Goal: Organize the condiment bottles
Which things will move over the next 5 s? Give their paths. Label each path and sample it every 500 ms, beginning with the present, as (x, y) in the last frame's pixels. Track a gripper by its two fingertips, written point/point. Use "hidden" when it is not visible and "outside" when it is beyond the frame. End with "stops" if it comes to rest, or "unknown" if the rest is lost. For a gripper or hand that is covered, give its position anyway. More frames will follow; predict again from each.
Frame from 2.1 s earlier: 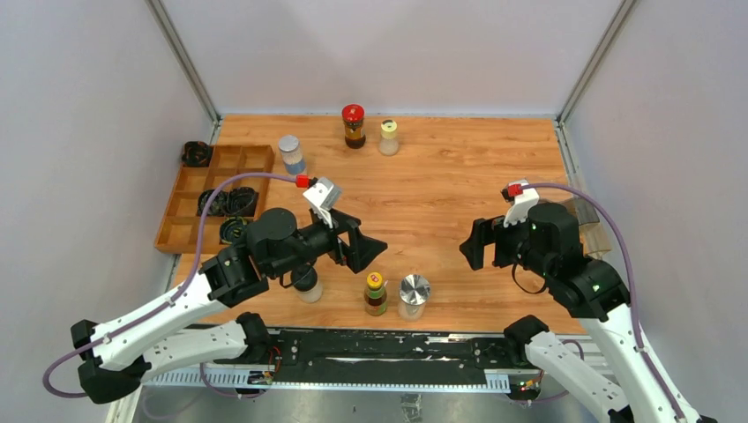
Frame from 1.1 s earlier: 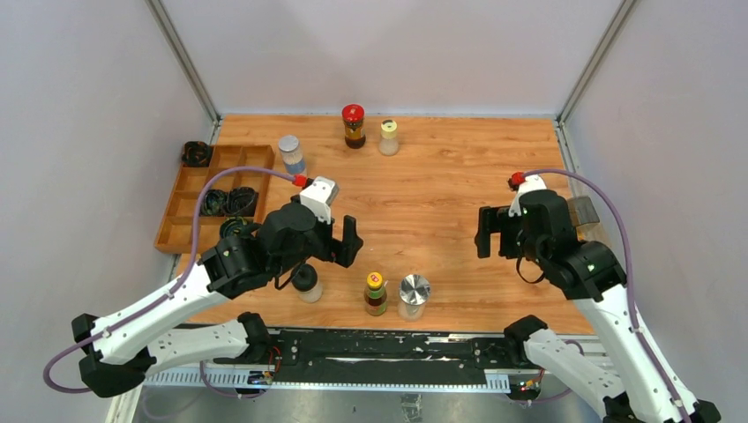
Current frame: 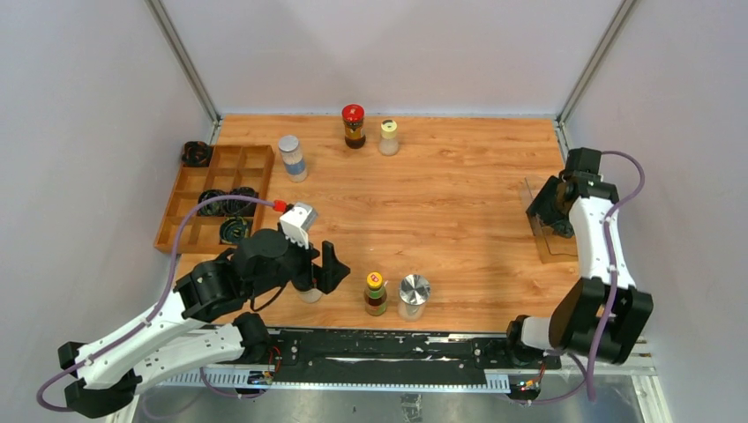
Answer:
clear tiered rack: (566, 222) (566, 222) (566, 222) (559, 223) (519, 224) (471, 207) (440, 196) (428, 196) (414, 197) (405, 199) (404, 199)
robot's left gripper: (320, 253)/(350, 268) (326, 258)/(356, 272) (326, 259)/(356, 272) (323, 261)/(352, 274) (319, 263)/(347, 276) (314, 266)/(342, 278) (311, 267)/(339, 278) (311, 266)/(340, 277) (310, 266)/(339, 276) (310, 269)/(339, 278) (300, 250)/(332, 261)
robot's right gripper: (534, 218)/(555, 232) (534, 204)/(555, 216) (531, 210)/(551, 221) (525, 213)/(530, 216) (490, 211)/(490, 211) (438, 196)/(439, 196) (407, 190)/(408, 190) (402, 191)/(402, 191) (383, 191)/(383, 191) (368, 191)/(378, 192) (372, 186)/(394, 186)

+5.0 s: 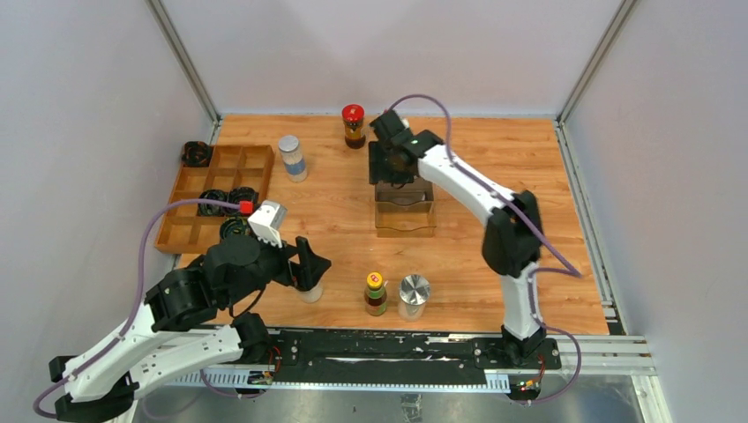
robot's left gripper: (298, 249)/(330, 260) (279, 246)/(313, 257) (279, 248)/(314, 257) (288, 250)/(324, 253) (302, 254)/(338, 257) (316, 238)/(353, 243) (305, 191)/(341, 193) (315, 132)/(349, 132) (330, 118)/(363, 121) (335, 111)/(364, 113) (338, 105)/(365, 108)
robot's right gripper: (374, 182)/(396, 182) (431, 175)/(460, 175) (426, 211)/(457, 207) (438, 237)/(469, 229) (438, 252)/(468, 243) (444, 255)/(475, 247) (432, 195)/(464, 191) (408, 133)/(438, 129) (399, 123)/(427, 118) (408, 146)/(434, 146) (407, 150)/(432, 150)

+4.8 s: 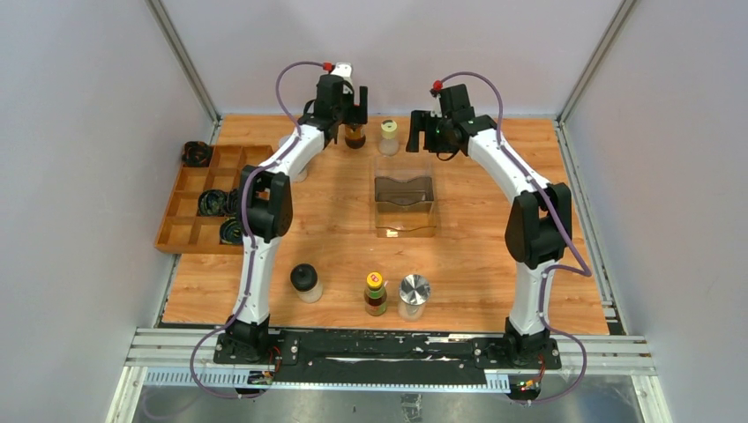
red-lidded sauce jar: (354, 126) (354, 126) (354, 126) (354, 126) (354, 126) (354, 126) (354, 126) (351, 133) (345, 146) (343, 144) (350, 137)
robot's left gripper: (336, 108)/(364, 110) (340, 110)/(367, 112) (342, 113)/(367, 115) (344, 110)/(366, 111) (343, 113)/(366, 114) (341, 123)/(365, 125) (343, 121)/(365, 122) (342, 124)/(363, 125) (333, 141)/(355, 143) (331, 134)/(355, 138) (337, 131)/(362, 136)
robot's right gripper: (407, 149)/(433, 150) (406, 153)/(431, 154) (406, 164)/(430, 166) (407, 174)/(430, 176) (408, 174)/(432, 175) (407, 175)/(430, 176) (407, 175)/(430, 177) (406, 177)/(430, 179) (410, 173)/(434, 175) (415, 180)/(440, 180) (419, 187)/(444, 187)

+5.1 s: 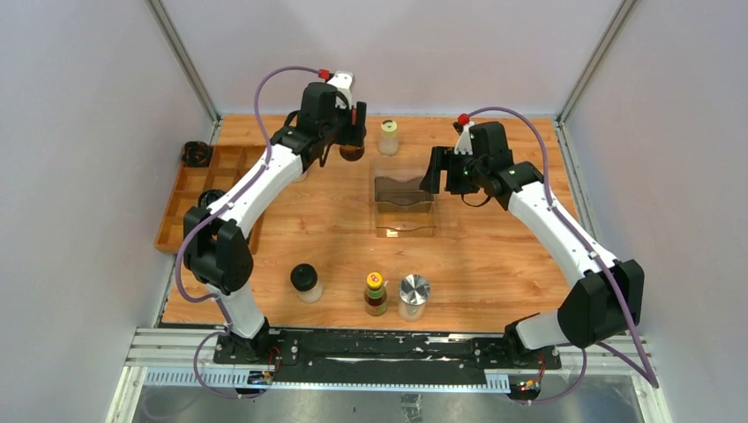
red-lidded sauce jar: (352, 136) (369, 133) (388, 132) (390, 142) (391, 148) (390, 153) (390, 156) stops
robot's left gripper: (340, 126)/(365, 131) (362, 110)/(387, 116) (379, 121)/(403, 128) (382, 132)/(405, 139) (384, 137)/(407, 144) (383, 143)/(404, 149) (382, 149)/(403, 155) (382, 152)/(403, 158) stops
robot's right gripper: (420, 186)/(445, 186) (424, 187)/(450, 185) (427, 188)/(454, 186) (428, 191)/(455, 189) (427, 194)/(454, 192) (427, 197)/(453, 195) (426, 199)/(452, 197) stops

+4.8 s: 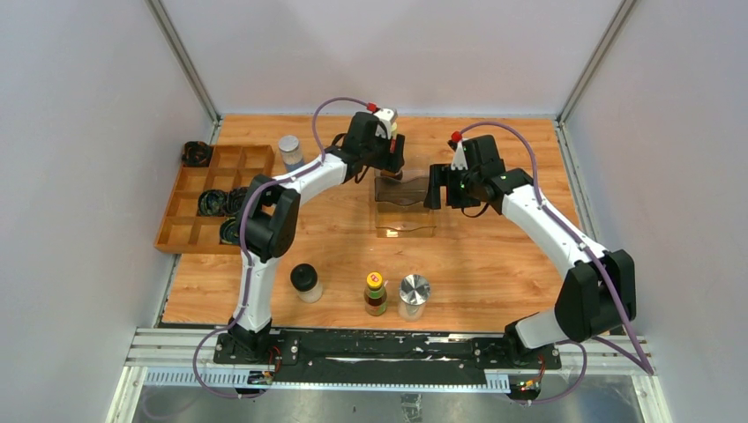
robot's left gripper: (382, 155)/(403, 162) (376, 160)/(402, 169) (374, 160)/(400, 168) (362, 162)/(390, 171) (344, 178)/(373, 187) (333, 188)/(363, 197) (325, 209)/(355, 217) (328, 209)/(357, 216) (332, 218)/(360, 228) (333, 224)/(361, 234) (334, 225)/(362, 235)
robot's right gripper: (424, 204)/(450, 203) (425, 206)/(451, 203) (426, 206)/(453, 204) (427, 205)/(454, 203) (424, 188)/(452, 185) (413, 157)/(440, 154) (400, 138)/(426, 135) (390, 126)/(414, 122) (382, 126)/(405, 121) (377, 123)/(399, 117) (379, 126)/(398, 120)

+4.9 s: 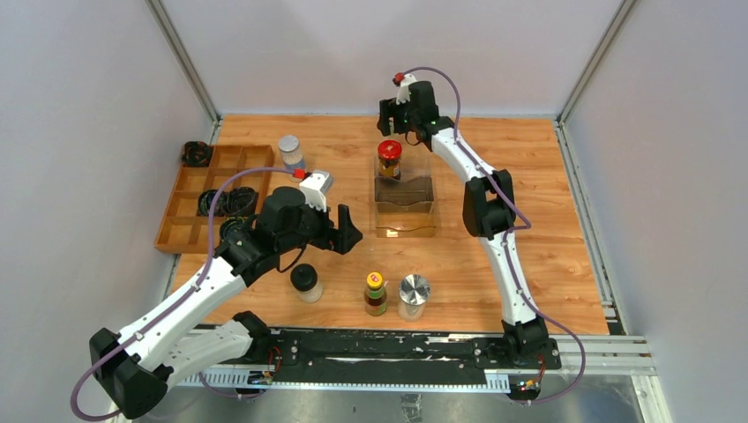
white shaker with pale yellow cap: (389, 137) (393, 136) (403, 134) (422, 135) (441, 125) (460, 123) (470, 143) (447, 168) (426, 183) (410, 172) (422, 147)
robot's left gripper: (334, 225)/(362, 235) (335, 226)/(363, 236) (337, 227)/(365, 237) (338, 227)/(365, 237) (333, 230)/(361, 241) (327, 235)/(355, 245) (321, 239)/(350, 248) (321, 242)/(349, 251) stops
robot's right gripper: (378, 127)/(398, 121) (383, 127)/(398, 122) (394, 126)/(408, 123) (415, 127)/(430, 125) (435, 116)/(451, 114) (454, 110)/(472, 106) (468, 130)/(488, 127) (447, 161)/(465, 157) (412, 178)/(429, 172) (397, 161)/(414, 154) (413, 136)/(430, 131)

